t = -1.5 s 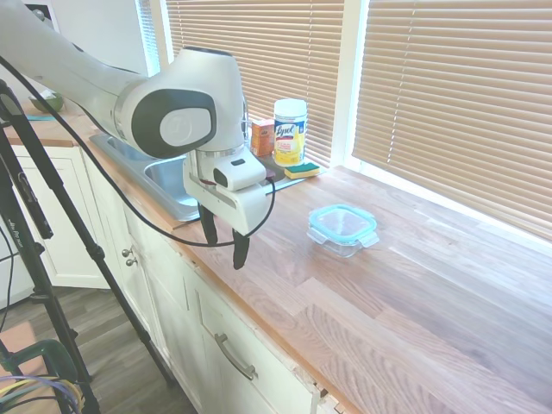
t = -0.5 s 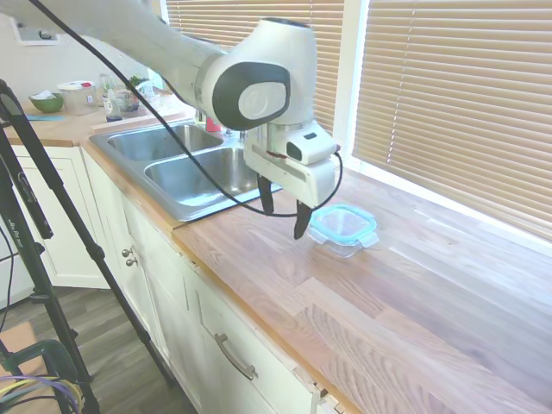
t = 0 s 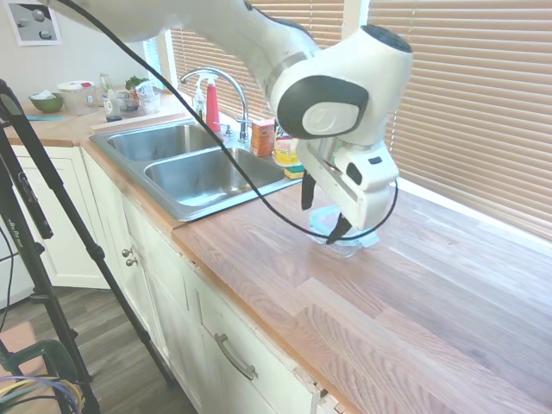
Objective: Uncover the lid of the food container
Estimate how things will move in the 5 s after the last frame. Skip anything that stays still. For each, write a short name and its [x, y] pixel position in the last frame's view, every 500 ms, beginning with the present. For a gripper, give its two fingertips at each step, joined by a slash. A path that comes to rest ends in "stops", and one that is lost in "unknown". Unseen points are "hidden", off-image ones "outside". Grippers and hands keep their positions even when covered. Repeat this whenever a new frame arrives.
robot gripper: [304, 210]/[327, 244] [329, 215]/[349, 252] [351, 220]/[369, 258] [354, 217]/[371, 255] [361, 216]/[375, 254] [364, 221]/[374, 252] [367, 228]/[370, 246] [371, 230]/[373, 240] [379, 219]/[380, 225] [377, 196]/[379, 201] [376, 173]/[377, 177]

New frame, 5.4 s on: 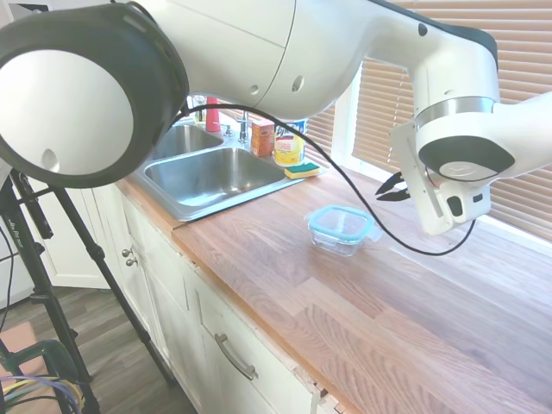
clear lid with blue rim: [342, 223] [341, 223] [340, 223] [340, 223] [340, 223] [341, 222] [340, 216] [338, 205] [328, 190] [310, 186] [292, 195]
robot gripper: [375, 195]/[377, 198] [375, 218]/[380, 235] [367, 223]/[377, 259] [365, 222]/[375, 253] [364, 222]/[372, 248] [363, 221]/[370, 242] [367, 215]/[371, 227] [365, 196]/[368, 202] [344, 164]/[347, 169] [318, 154]/[321, 160] [292, 167]/[296, 172]

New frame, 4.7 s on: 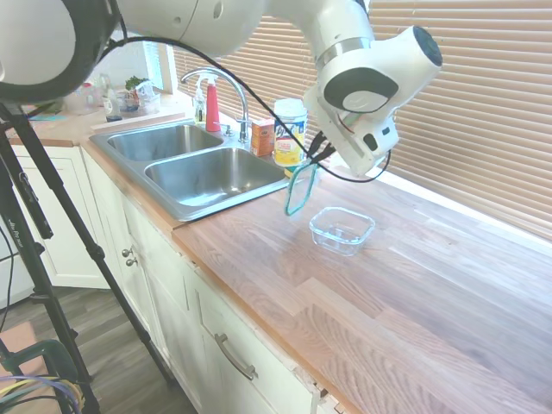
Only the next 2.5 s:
clear lid with blue rim: [301, 188] [285, 202] [268, 215] [254, 227] [248, 233] [248, 233]
robot gripper: [308, 157]/[311, 162] [278, 176]/[283, 181] [248, 196]/[254, 200] [224, 213]/[231, 218] [216, 222]/[224, 227] [215, 223]/[223, 227]

